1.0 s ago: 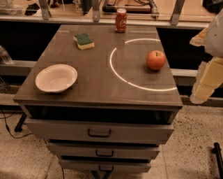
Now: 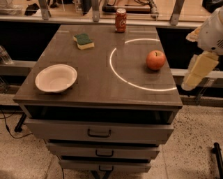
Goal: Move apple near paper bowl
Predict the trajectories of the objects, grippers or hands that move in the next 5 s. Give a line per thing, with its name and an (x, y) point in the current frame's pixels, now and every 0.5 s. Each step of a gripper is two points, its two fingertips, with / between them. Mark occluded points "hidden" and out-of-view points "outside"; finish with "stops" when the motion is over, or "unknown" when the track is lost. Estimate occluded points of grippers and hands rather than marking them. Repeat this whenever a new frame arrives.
red apple: (156, 60) (156, 60) (156, 60) (156, 60) (157, 59) (158, 58) (160, 55) (159, 46) (143, 53) (109, 64) (98, 67)
robot gripper with yellow fingers: (185, 87)/(187, 38) (164, 75)/(171, 35) (152, 71)/(161, 35) (153, 70)/(159, 41) (153, 69)/(158, 47) (155, 68)/(158, 50) (157, 66)/(160, 47) (156, 59)/(160, 36) (141, 66)/(144, 41) (108, 76)/(110, 49) (97, 80)/(97, 55)

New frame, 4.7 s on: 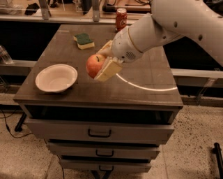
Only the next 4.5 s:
red apple: (98, 66) (98, 67) (96, 68) (92, 69) (89, 70) (87, 70) (88, 73) stops
robot gripper with yellow fingers: (97, 79)/(97, 55) (97, 80)/(97, 55) (95, 81)/(95, 56) (91, 82)/(92, 58) (88, 83)/(89, 60) (85, 82)/(86, 59) (87, 91)/(92, 52) (94, 92)/(100, 48) (105, 90)/(115, 41) (123, 86)/(138, 31)

